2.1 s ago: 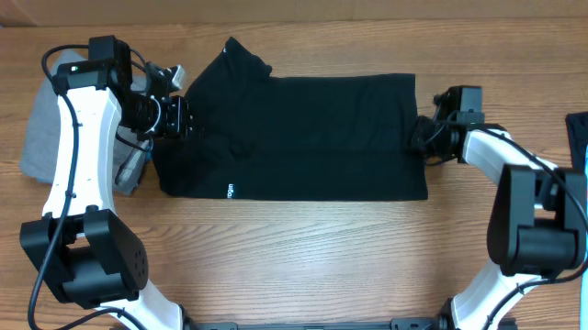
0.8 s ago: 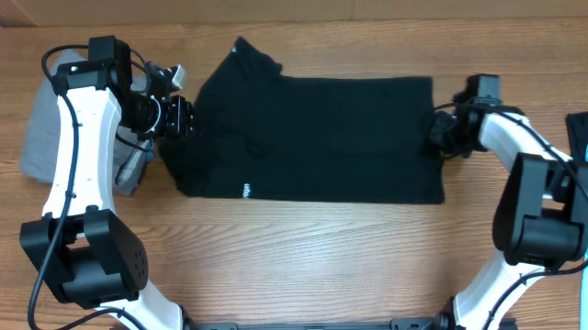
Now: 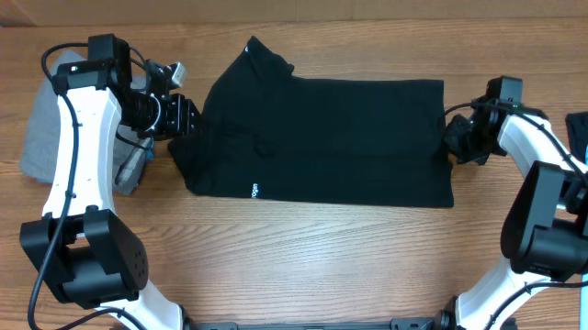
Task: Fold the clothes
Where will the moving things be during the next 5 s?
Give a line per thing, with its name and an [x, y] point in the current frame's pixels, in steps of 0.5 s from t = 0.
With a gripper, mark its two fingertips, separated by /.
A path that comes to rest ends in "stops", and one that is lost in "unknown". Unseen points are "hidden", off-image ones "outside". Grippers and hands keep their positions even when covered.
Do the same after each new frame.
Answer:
black T-shirt: [315, 138] [315, 138] [315, 138] [315, 138] [315, 138] [315, 146] [317, 174] [322, 183] stops
robot's left gripper: [193, 130]/[207, 127] [183, 151]/[198, 147] [182, 189]/[200, 182] [187, 184]/[198, 176] [187, 182]/[197, 175] [192, 186]/[193, 186] [170, 227]/[171, 227] [163, 238]/[169, 234] [182, 129]/[200, 125] [236, 78]/[267, 83] [255, 81]/[257, 81]
robot's right gripper: [441, 147]/[447, 150] [450, 136]/[464, 147] [440, 163]/[459, 178] [428, 190]/[447, 205] [424, 192]/[442, 208] [432, 211]/[432, 212] [451, 240]/[451, 241] [447, 234]/[457, 243] [458, 155]/[475, 169] [446, 154]/[461, 168] [445, 159]/[460, 173]

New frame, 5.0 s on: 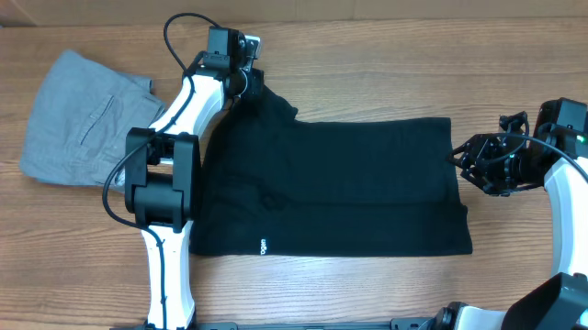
black T-shirt: [322, 183] [324, 186] [326, 187] [327, 188] [327, 188] [327, 189] [328, 192] [328, 192] [330, 191] [335, 186] [336, 184]
robot's left gripper: [253, 81]/[259, 82] [249, 95]/[249, 95] [253, 146]/[266, 146] [237, 106]/[256, 109] [255, 130]/[256, 130] [227, 126]/[227, 126] [210, 135]/[222, 138] [220, 131]/[232, 133] [232, 133]/[243, 134] [238, 129]/[253, 130] [246, 120]/[265, 124]
robot's right gripper: [445, 159]/[460, 173] [446, 162]/[461, 175] [447, 160]/[462, 172] [447, 160]/[462, 172] [447, 160]/[462, 172] [447, 159]/[462, 172] [447, 158]/[463, 171] [444, 113]/[451, 117] [421, 133]/[423, 134] [447, 129]/[451, 134] [441, 111]/[449, 119]

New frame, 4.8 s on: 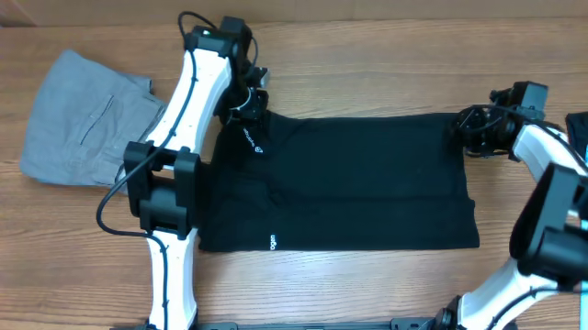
robot's left gripper: [247, 126]/[263, 128] [246, 123]/[258, 126] [245, 125]/[245, 125] [248, 127]/[248, 127] [257, 128]/[257, 128] [264, 128]/[264, 128] [264, 128]/[264, 128] [250, 132]/[250, 132] [237, 136]/[237, 136] [229, 142]/[237, 145] [268, 118]/[285, 125]
robot's right gripper: [448, 122]/[455, 129] [405, 121]/[414, 127] [352, 126]/[363, 129] [291, 126]/[306, 126] [275, 131]/[290, 130] [270, 126]/[286, 126] [284, 136]/[287, 136] [302, 133]/[304, 133] [314, 150]/[318, 149] [338, 152]/[345, 152] [407, 130]/[414, 134]

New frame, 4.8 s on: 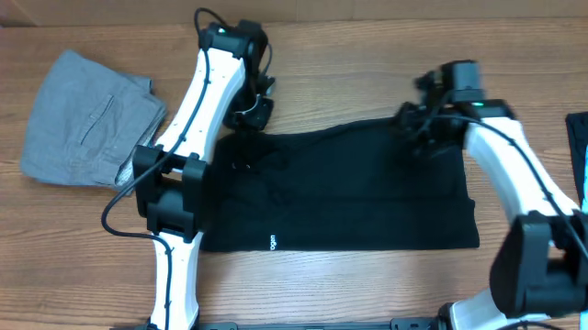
robot's left gripper: [249, 130]/[259, 133] [273, 130]/[285, 136] [279, 169]/[280, 169] [267, 141]/[277, 146] [256, 139]/[267, 147] [259, 144]/[269, 154] [255, 150]/[264, 161] [257, 162]/[257, 162] [264, 169]/[266, 171] [265, 166]/[273, 173] [266, 170]/[269, 173]
robot's right gripper: [389, 128]/[397, 131] [405, 138]/[413, 142] [404, 139]/[412, 143] [404, 139]/[412, 143] [404, 139]/[412, 143] [404, 139]/[412, 143] stops

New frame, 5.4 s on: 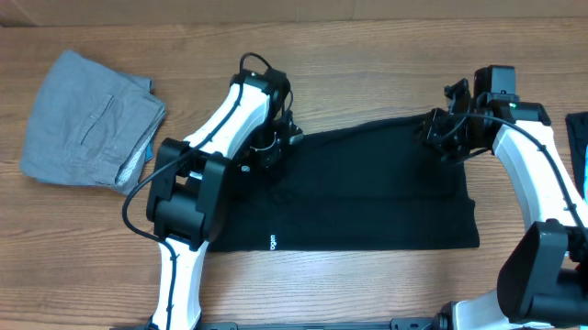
black T-shirt: [338, 190] [338, 190] [338, 190] [338, 190] [339, 191] [340, 192] [338, 199] [337, 205] stops
robot's left gripper: [264, 170]/[264, 170] [264, 149]/[264, 149] [262, 152]/[262, 152] [262, 153]/[262, 153] [259, 154]/[259, 154] [254, 161]/[254, 161] [252, 159]/[252, 159] [246, 199]/[247, 200] [242, 203]/[243, 204] [241, 203]/[243, 204] [234, 203]/[247, 209]
robot's right gripper: [409, 136]/[420, 141] [430, 109]/[443, 115] [447, 109]/[461, 117] [441, 111]/[456, 119] [453, 120]/[453, 120] [469, 116]/[469, 116] [467, 158]/[467, 158] [467, 178]/[467, 179] [471, 187]/[472, 187] [474, 199]/[474, 199] [469, 196]/[482, 204]

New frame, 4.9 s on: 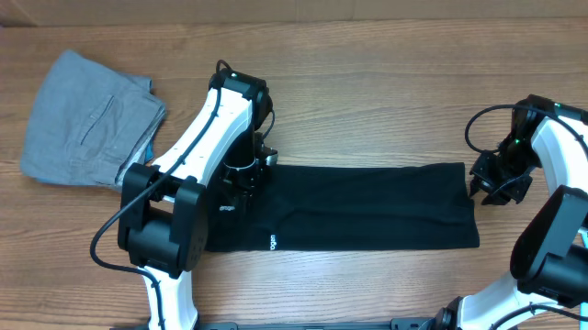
robot's left gripper: [235, 204]/[246, 208] [231, 192]/[247, 199] [215, 193]/[233, 197] [234, 196]/[242, 197] [236, 196]/[236, 196] [226, 198]/[227, 198] [220, 205]/[228, 205] [227, 196]/[233, 196] [214, 206]/[227, 207] [232, 217]/[233, 217] [221, 228]/[232, 229]
robot's right gripper: [470, 197]/[481, 203] [461, 184]/[480, 196] [452, 195]/[463, 205] [451, 194]/[455, 198] [473, 198]/[473, 198] [471, 212]/[474, 215] [465, 205]/[477, 215] [468, 192]/[479, 204] [467, 189]/[478, 202] stops

